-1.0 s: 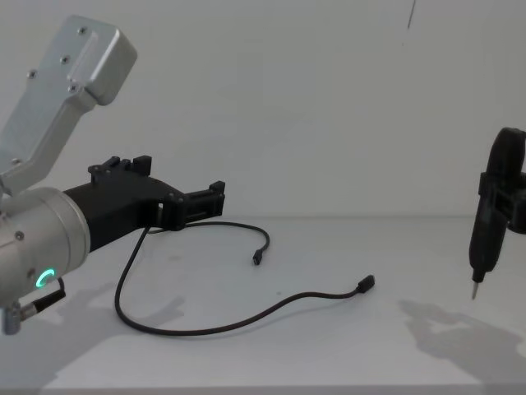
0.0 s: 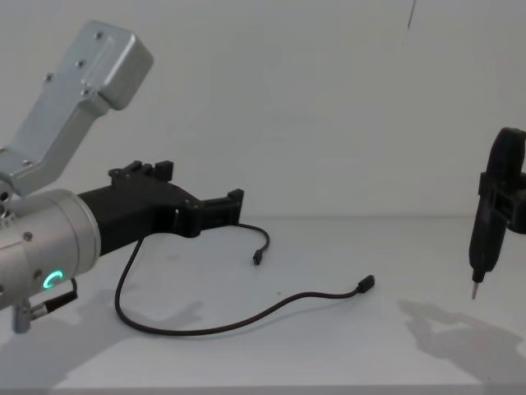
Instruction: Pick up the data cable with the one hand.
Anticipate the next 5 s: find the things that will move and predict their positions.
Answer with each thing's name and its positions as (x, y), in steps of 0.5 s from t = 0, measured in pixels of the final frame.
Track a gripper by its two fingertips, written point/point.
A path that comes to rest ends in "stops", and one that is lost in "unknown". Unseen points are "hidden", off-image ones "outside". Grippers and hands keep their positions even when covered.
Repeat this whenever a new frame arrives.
black data cable: (222, 281) (222, 281) (222, 281) (222, 281) (222, 281) (222, 282) (223, 283) (219, 281) (219, 268) (202, 263) (191, 264)
black voltage tester pen: (496, 203) (496, 203) (496, 203) (496, 203) (496, 203) (496, 203) (496, 203) (496, 203) (496, 203) (496, 203) (484, 186)
left gripper: (165, 169)/(237, 197) (210, 195)/(274, 229) (248, 235)/(304, 275) (260, 261)/(314, 302) (269, 269)/(322, 307) (280, 278)/(324, 309) (295, 289)/(318, 305) (302, 294)/(308, 300) (296, 266)/(302, 272) (267, 249)/(272, 258) (255, 250)/(260, 259)
right gripper: (487, 185)/(500, 180) (487, 185)/(500, 180) (487, 185)/(500, 180) (487, 185)/(500, 180) (487, 185)/(500, 180) (487, 185)/(500, 180) (487, 185)/(500, 180) (487, 185)/(500, 180) (487, 185)/(500, 180) (487, 185)/(500, 180) (477, 167)/(490, 163)

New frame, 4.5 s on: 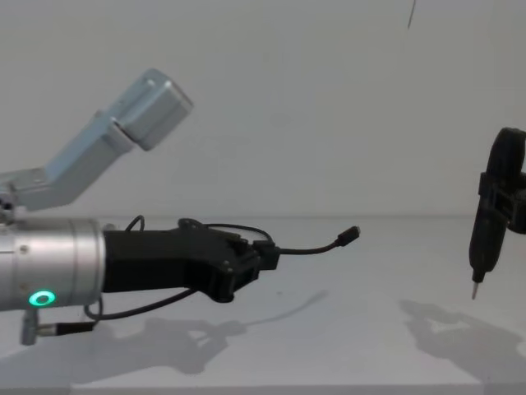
black data cable: (202, 263) (191, 264) (179, 265) stops
black voltage tester pen: (496, 203) (484, 186) (472, 168) (458, 147) (447, 117) (429, 109) (417, 117) (404, 120) (398, 126) (393, 131) (390, 134)
left gripper: (267, 249)/(272, 258) (255, 250)/(260, 259) (243, 250)/(248, 261) (239, 250)/(244, 261) stops
right gripper: (487, 185)/(500, 180) (477, 167)/(490, 163) (467, 149)/(480, 147) (455, 126)/(467, 125) (443, 94)/(455, 95) (425, 86)/(436, 88) (413, 95)/(425, 96) (399, 99)/(411, 100) (395, 105)/(406, 106) (390, 110)/(401, 112) (386, 113)/(398, 114)

